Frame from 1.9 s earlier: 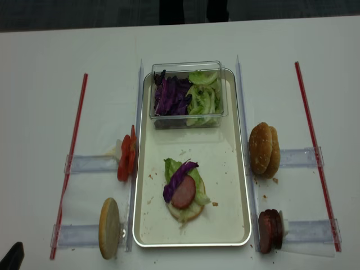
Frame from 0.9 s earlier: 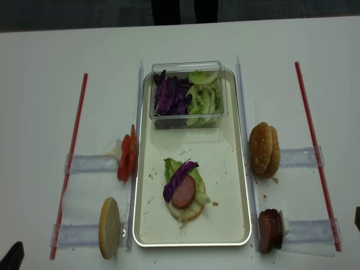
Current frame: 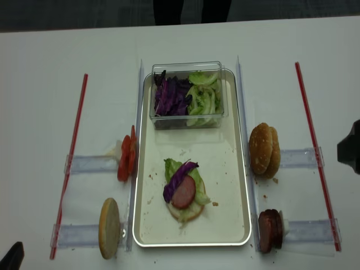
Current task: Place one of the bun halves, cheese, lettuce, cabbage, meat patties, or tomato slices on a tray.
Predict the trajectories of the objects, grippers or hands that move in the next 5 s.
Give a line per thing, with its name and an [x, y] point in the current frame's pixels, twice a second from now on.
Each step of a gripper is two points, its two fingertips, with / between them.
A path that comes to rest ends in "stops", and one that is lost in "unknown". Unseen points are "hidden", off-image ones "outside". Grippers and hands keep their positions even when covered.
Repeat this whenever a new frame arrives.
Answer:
right gripper: [339, 160]/[359, 174] [329, 131]/[359, 141] [320, 110]/[359, 118] [312, 99]/[359, 105] [307, 94]/[356, 98] [299, 95]/[346, 103] [275, 103]/[320, 111] [257, 114]/[301, 121] [245, 124]/[287, 131] [233, 135]/[274, 141] [229, 132]/[270, 140]

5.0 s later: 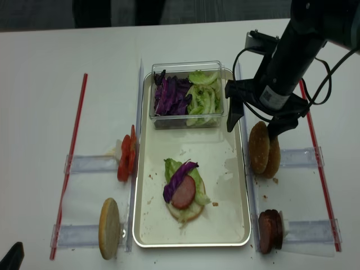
sesame top bun half: [259, 147] [258, 148] [258, 148] [257, 148] [257, 148] [256, 147] [254, 144] [250, 137] [241, 128] [226, 131] [213, 137]
right gripper: [229, 132]/[271, 140] [224, 137]/[268, 142] [224, 143]/[269, 145] [233, 145]/[268, 146] [242, 146]/[266, 147] [248, 147]/[264, 147] [247, 145]/[262, 144] [243, 137]/[258, 136] [234, 128]/[248, 127] [219, 131]/[233, 130] [206, 135]/[219, 136]

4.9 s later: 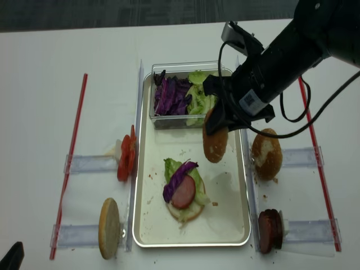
sesame top bun half: [215, 135] [206, 145] [196, 154] [189, 173] [182, 180] [180, 181] [180, 182] [179, 185] [180, 187] [182, 187] [184, 187]
right gripper: [208, 134]/[222, 133] [200, 141]/[211, 144] [192, 147]/[200, 156] [185, 165]/[192, 174] [177, 172]/[186, 180] [175, 173]/[184, 181] [175, 174]/[184, 182] [173, 176]/[182, 184] [173, 175]/[184, 186] [175, 175]/[188, 186] [179, 175]/[191, 186]

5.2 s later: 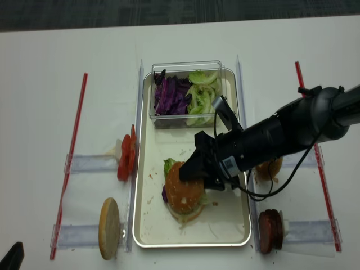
right gripper: [180, 175]/[193, 186] [185, 173]/[199, 183] [191, 170]/[204, 179] [195, 161]/[210, 167] [213, 147]/[230, 149] [234, 123]/[253, 123] [245, 111]/[265, 108] [264, 101]/[284, 100] [294, 84]/[315, 85] [308, 99]/[330, 101] [319, 119]/[342, 121]

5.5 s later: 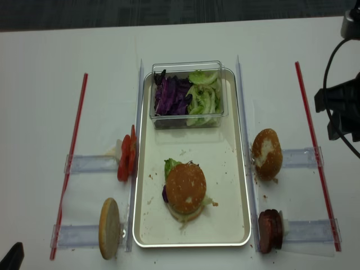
right gripper: [330, 140]/[354, 141] [347, 177]/[357, 180] [359, 205]/[359, 209] outside outside outside outside outside outside outside outside

